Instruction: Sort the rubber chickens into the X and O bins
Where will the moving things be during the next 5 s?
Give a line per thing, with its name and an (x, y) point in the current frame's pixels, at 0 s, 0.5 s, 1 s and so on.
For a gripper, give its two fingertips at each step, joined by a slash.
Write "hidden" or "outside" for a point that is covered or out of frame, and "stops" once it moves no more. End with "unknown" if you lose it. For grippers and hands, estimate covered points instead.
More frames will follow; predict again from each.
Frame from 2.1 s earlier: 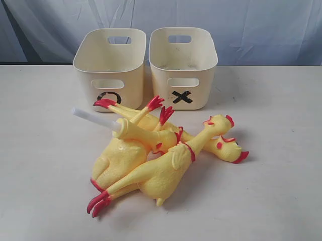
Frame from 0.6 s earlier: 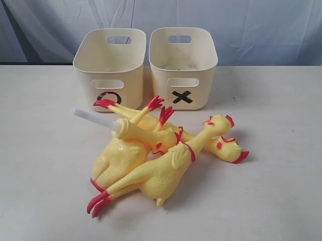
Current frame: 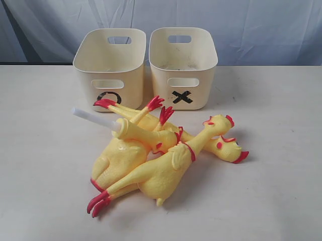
robot's right gripper: outside outside outside (286, 124)/(286, 124) (258, 149)/(258, 149) (238, 148)/(239, 148) (177, 133)/(180, 129) (115, 142)/(128, 109) (95, 139)/(106, 105) (91, 137)/(100, 108) (94, 128)/(97, 119)

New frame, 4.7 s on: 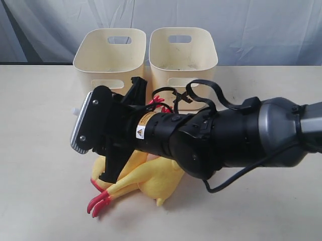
rubber chicken head with white tube: (138, 133) (137, 130) hidden hidden hidden hidden (183, 48) (183, 65) (179, 72) (172, 72) (178, 73)
robot's right gripper: (91, 138)/(100, 110) (93, 126)/(96, 118) (89, 84)/(94, 75) (99, 17)/(105, 7) (150, 5)/outside outside outside (171, 16)/(178, 14) (160, 23)/(187, 13) (163, 4)/outside outside

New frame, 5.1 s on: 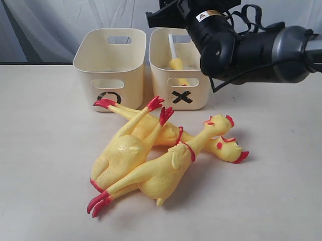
robot's right gripper: outside (135, 51)/(162, 39) (124, 87)/(153, 90) (115, 109)/(143, 118) (117, 111)/(144, 120) (117, 108)/(144, 118) (118, 110)/(145, 120) (122, 112)/(148, 122) (125, 112)/(150, 122) (129, 113)/(147, 122) (134, 114)/(141, 117)

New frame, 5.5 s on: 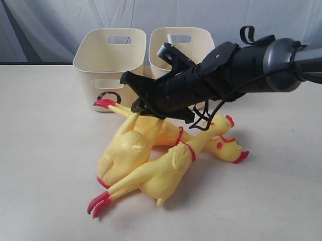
headless rubber chicken body: (129, 148) (126, 109) (136, 74) (156, 50) (171, 34) (183, 23) (187, 31) (184, 50) (176, 59) (173, 61) (173, 61)
robot's right gripper: (133, 108)/(139, 111) (125, 83)/(132, 87) (136, 27)/(143, 30) (155, 5)/(162, 8) outside outside (170, 0)/outside (168, 23)/(175, 21) (158, 24)/(186, 15) outside outside

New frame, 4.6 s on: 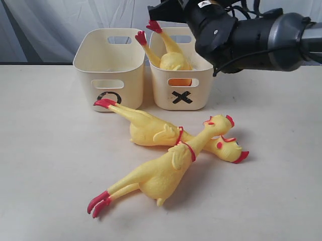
robot's left gripper: outside outside outside outside outside outside (32, 66)/(32, 66) (60, 65)/(60, 65) (61, 59)/(61, 59) (65, 41)/(65, 41) (60, 56)/(60, 56)
robot's right gripper: outside outside (286, 0)/(286, 0) outside outside outside outside outside outside stops

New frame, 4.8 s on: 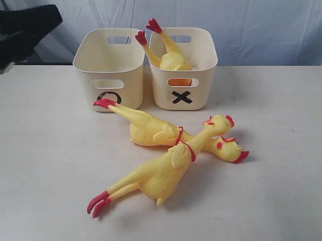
robot's left gripper: (59, 11)/(59, 11) (107, 88)/(107, 88) (171, 114)/(171, 114) (184, 119)/(202, 131) (174, 138)/(189, 153) (159, 142)/(172, 158) (144, 151)/(156, 169) (169, 121)/(191, 141) (178, 140)/(199, 161) (176, 153)/(194, 176) (176, 161)/(189, 178)

